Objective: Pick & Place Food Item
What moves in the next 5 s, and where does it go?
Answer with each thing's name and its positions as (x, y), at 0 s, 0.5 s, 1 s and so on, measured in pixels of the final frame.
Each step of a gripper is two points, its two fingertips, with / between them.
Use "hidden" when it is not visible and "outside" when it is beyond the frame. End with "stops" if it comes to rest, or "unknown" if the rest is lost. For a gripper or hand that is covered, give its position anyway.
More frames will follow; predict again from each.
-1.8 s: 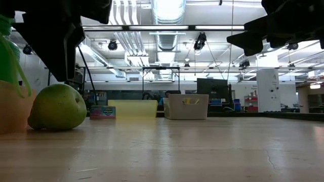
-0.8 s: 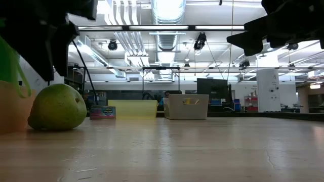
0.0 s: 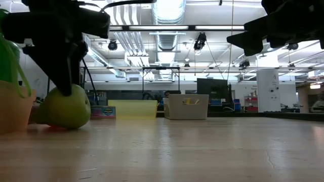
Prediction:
green pear: (63, 107) (58, 108) (57, 108) (56, 108) (66, 107) (88, 107) (114, 108) (140, 108) (155, 108) (153, 109) (152, 109)
robot's left gripper: (74, 93)/(65, 98) (110, 77)/(106, 76) (85, 77)/(76, 74) (56, 78)/(40, 78) (49, 105)/(31, 109) (92, 108)/(88, 108) (129, 103)/(138, 98) (133, 103)/(146, 99) (138, 98)/(150, 90) (137, 96)/(154, 87) (145, 96)/(154, 94)

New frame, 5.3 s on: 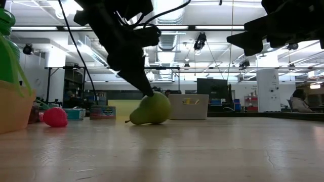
green pear: (151, 109) (151, 109) (151, 109) (151, 109) (151, 109) (152, 108) (159, 95) (178, 56) (179, 57) (179, 65) (179, 76)
robot's left gripper: (151, 92)/(151, 95) (159, 87)/(151, 97) (160, 92)/(152, 103) (160, 100)/(152, 112) (160, 102)/(153, 113) (159, 102)/(154, 112) (164, 91)/(161, 98) (176, 47)/(186, 47) (174, 51)/(184, 49) (178, 73)/(190, 71) (174, 85)/(186, 79)

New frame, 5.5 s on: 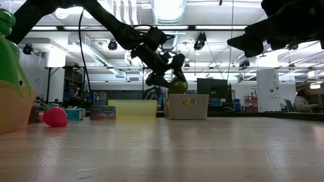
green pear: (178, 86) (179, 90) (189, 98) stops
robot's left gripper: (173, 87)/(186, 80) (173, 87)/(187, 80) (173, 88)/(187, 80) (173, 88)/(187, 80) (173, 88)/(187, 80) (173, 88)/(187, 80) (174, 89)/(187, 82) (185, 78)/(196, 67) (189, 53)/(201, 45) (176, 65)/(188, 56) (145, 73)/(156, 71)

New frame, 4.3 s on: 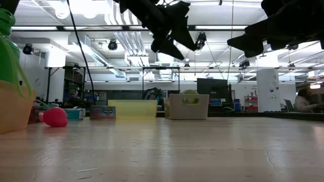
robot's left gripper: (183, 59)/(194, 50) (157, 72)/(168, 68) (124, 71)/(137, 73) (88, 66)/(99, 67) (68, 74)/(69, 77) (61, 91)/(58, 97) (57, 106)/(54, 114) (57, 109)/(53, 118) (69, 111)/(62, 118) (54, 118)/(42, 127) (58, 117)/(47, 127)

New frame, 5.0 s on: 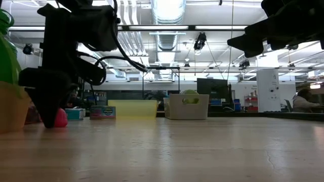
red toy strawberry: (55, 117) (55, 117) (55, 117) (56, 117) (61, 116) (80, 115) (116, 116) (133, 115) stops
robot's left gripper: (58, 117)/(47, 127) (61, 116)/(51, 127) (62, 116)/(52, 127) (60, 118)/(55, 123) (61, 118)/(55, 124) (82, 113)/(80, 118) (120, 108)/(123, 109) (127, 106)/(130, 107) (131, 100)/(140, 100) (137, 95)/(148, 94) (127, 97)/(147, 95)

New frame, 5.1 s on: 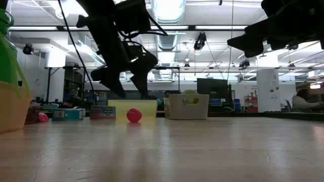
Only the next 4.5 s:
red toy strawberry: (134, 115) (134, 115) (134, 115) (134, 115) (135, 115) (137, 115) (139, 115) stops
robot's left gripper: (125, 98)/(146, 97) (125, 109)/(146, 109) (124, 117)/(146, 115) (128, 120)/(145, 117) (132, 119)/(141, 117) (133, 119)/(141, 117) (134, 118)/(142, 116) (132, 117)/(147, 115) (135, 114)/(154, 110) (135, 121)/(154, 117)

